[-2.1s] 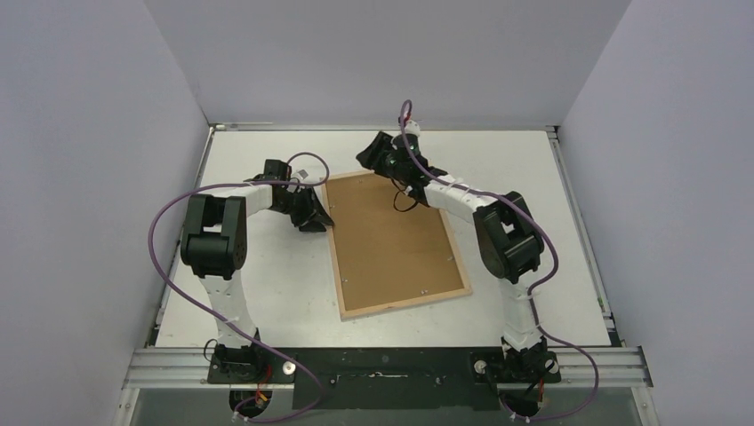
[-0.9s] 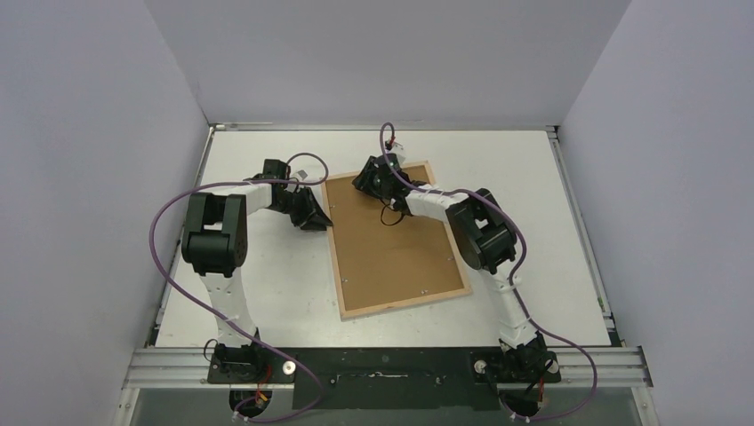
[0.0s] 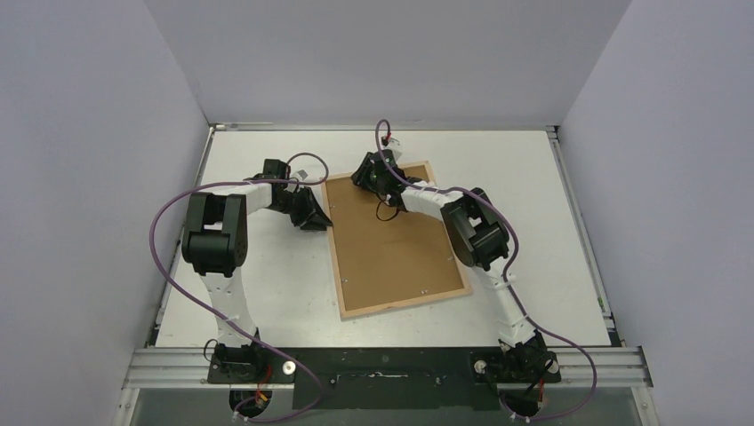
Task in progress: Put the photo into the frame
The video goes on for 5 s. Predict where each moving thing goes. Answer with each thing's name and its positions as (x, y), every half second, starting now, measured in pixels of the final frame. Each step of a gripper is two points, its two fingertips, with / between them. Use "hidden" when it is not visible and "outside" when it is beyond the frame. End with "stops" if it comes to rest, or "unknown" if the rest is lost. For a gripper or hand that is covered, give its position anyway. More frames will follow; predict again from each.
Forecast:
wooden picture frame with photo: (391, 238) (391, 238) (391, 238) (391, 238) (391, 238) (389, 237) (387, 237) (380, 231) (366, 222) (359, 223) (358, 229)
robot's left gripper: (329, 228)/(332, 226) (329, 228)/(331, 226) (329, 228)/(332, 226) (329, 228)/(332, 226) (327, 229)/(335, 222) (326, 235)/(336, 227) (328, 234)/(338, 226) (327, 209)/(337, 201) (329, 182)/(338, 176) (328, 182)/(340, 174) (284, 184)/(303, 171)
robot's right gripper: (352, 177)/(358, 179) (352, 175)/(357, 177) (351, 174)/(357, 176) (351, 173)/(357, 176) (378, 164)/(395, 169) (449, 221)/(474, 231) (435, 251)/(457, 264) (408, 272)/(431, 277) (364, 282)/(386, 282) (356, 292)/(378, 287) (333, 250)/(348, 245)

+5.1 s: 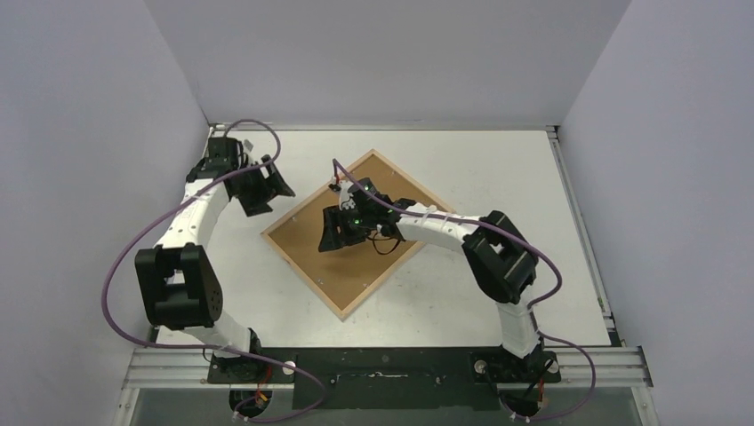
robot's left gripper: (275, 208)/(294, 195) (285, 254)/(293, 246) (283, 262)/(291, 255) (284, 268)/(292, 261) (285, 269)/(292, 263) (286, 269)/(292, 263) (287, 269)/(293, 263) (287, 270)/(293, 264) (287, 270)/(293, 265) (287, 269)/(294, 263) (272, 218)/(290, 207)
robot's right gripper: (320, 250)/(332, 247) (310, 273)/(319, 271) (311, 279)/(318, 277) (310, 281)/(317, 278) (310, 284)/(316, 281) (308, 289)/(314, 286) (307, 292)/(312, 287) (310, 295)/(314, 290) (310, 297)/(314, 292) (308, 296)/(314, 289) (326, 267)/(341, 265)

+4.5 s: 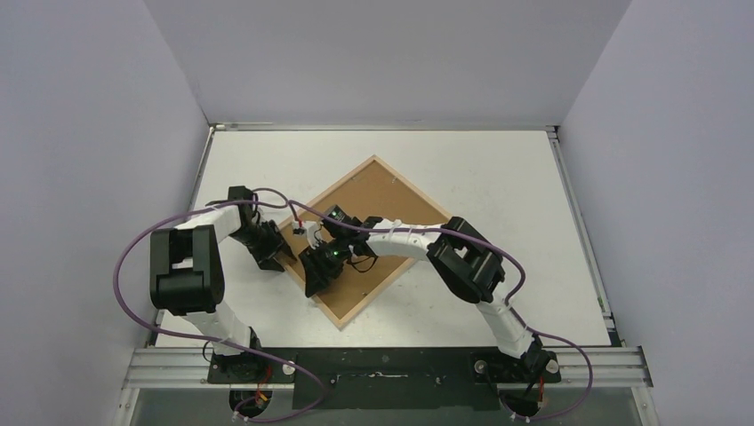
wooden picture frame with photo: (358, 238) (358, 238) (358, 238) (371, 239) (384, 239) (395, 240) stops
robot's left gripper: (286, 269)/(295, 261) (271, 216)/(289, 204) (271, 206)/(292, 197) (291, 214)/(306, 206) (302, 231)/(308, 226) (326, 247)/(331, 244) (299, 237)/(307, 232) (291, 246)/(300, 239) (289, 250)/(298, 244) stops
robot's right gripper: (308, 295)/(314, 288) (329, 263)/(345, 262) (405, 230)/(433, 244) (417, 238)/(442, 255) (418, 220)/(441, 234) (443, 195)/(468, 207) (394, 180)/(413, 185) (343, 218)/(357, 219) (329, 229)/(341, 228) (329, 232)/(340, 230) (337, 233)/(342, 233)

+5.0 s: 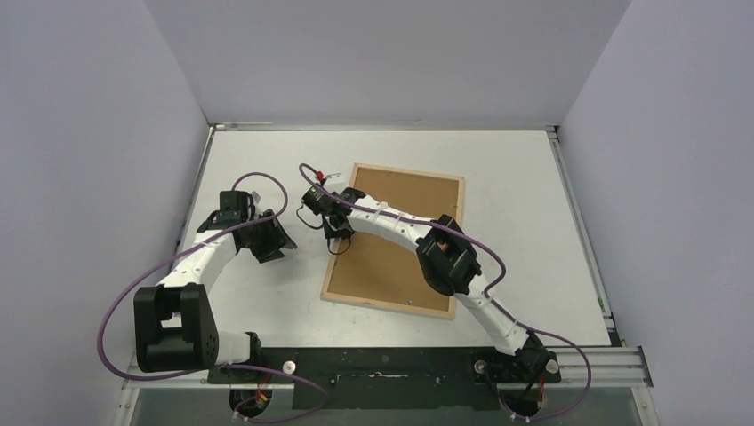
wooden picture frame with photo: (398, 240) (425, 240) (425, 240) (425, 240) (418, 233) (411, 226) (406, 220) (400, 214) (387, 204) (362, 191) (343, 181)
robot's left gripper: (286, 254)/(295, 247) (287, 255)/(297, 248) (287, 256)/(297, 248) (288, 257)/(298, 249) (298, 250)/(313, 238) (332, 244)/(342, 233) (345, 240)/(351, 232) (352, 232)/(354, 230) (340, 204)/(343, 202) (314, 172)/(318, 172) (311, 163)/(316, 164)
robot's right gripper: (336, 233)/(341, 232) (367, 249)/(373, 247) (364, 240)/(373, 237) (368, 242)/(372, 241) (364, 234)/(368, 233) (352, 208)/(356, 209) (343, 201)/(347, 202) (343, 194)/(349, 196) (366, 145)/(387, 155) (380, 126)/(404, 141) (367, 119)/(390, 138)

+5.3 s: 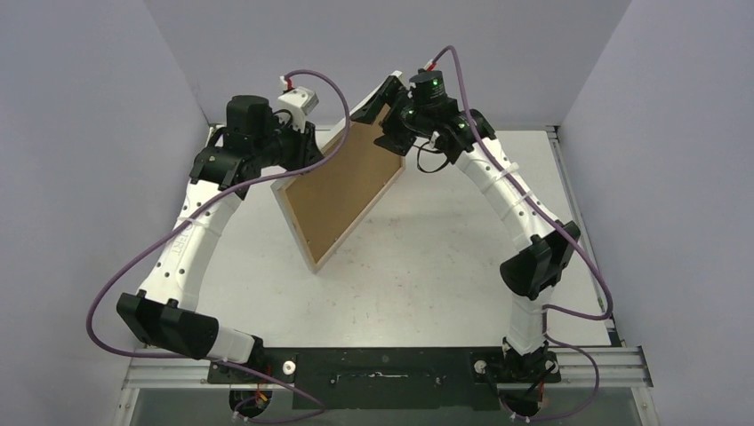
wooden picture frame with photo: (343, 178) (346, 184) (352, 193) (360, 199) (370, 202) (373, 203) (374, 205) (374, 209) (375, 214) stops
robot's left gripper: (318, 155)/(323, 157) (327, 162)/(332, 166) (330, 169)/(337, 175) (342, 170)/(357, 185) (351, 160)/(367, 174) (343, 172)/(362, 178) (312, 197)/(333, 191) (305, 196)/(325, 190) (297, 196)/(317, 190) (307, 200)/(321, 195) (315, 216)/(320, 214)
robot's right gripper: (351, 118)/(372, 140) (350, 125)/(369, 146) (359, 137)/(372, 151) (380, 150)/(387, 158) (403, 178)/(410, 185) (409, 175)/(415, 181) (421, 201)/(427, 207) (419, 205)/(425, 211) (424, 210)/(441, 222) (435, 210)/(451, 220) (422, 205)/(436, 214)

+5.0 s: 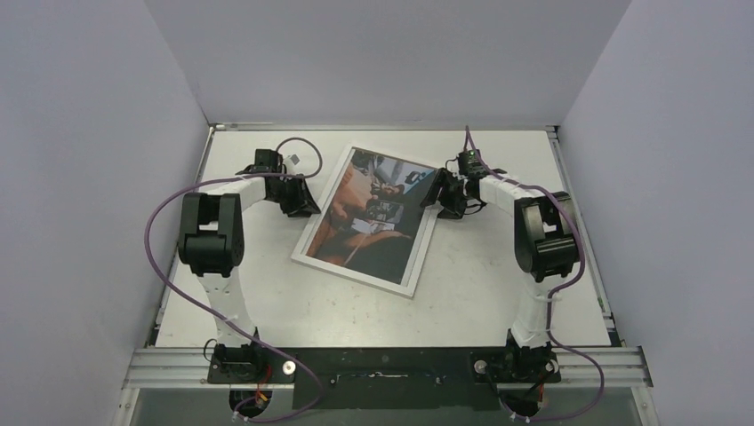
wooden picture frame with photo: (376, 217) (375, 227) stops
robot's left gripper: (315, 214)/(320, 212) (324, 257)/(329, 256) (313, 258)/(330, 254) (305, 196)/(326, 191) (289, 164)/(310, 157) (297, 171)/(316, 167) (303, 178)/(319, 177) (295, 191)/(311, 190) (288, 215)/(304, 211) (290, 246)/(308, 236) (259, 239)/(289, 228)
robot's right gripper: (422, 205)/(436, 214) (410, 188)/(423, 194) (403, 182)/(421, 190) (450, 179)/(469, 197) (453, 237)/(472, 257) (437, 258)/(455, 279) (431, 253)/(450, 271) (435, 241)/(456, 257) (440, 217)/(461, 233) (438, 184)/(457, 198) (478, 166)/(497, 184)

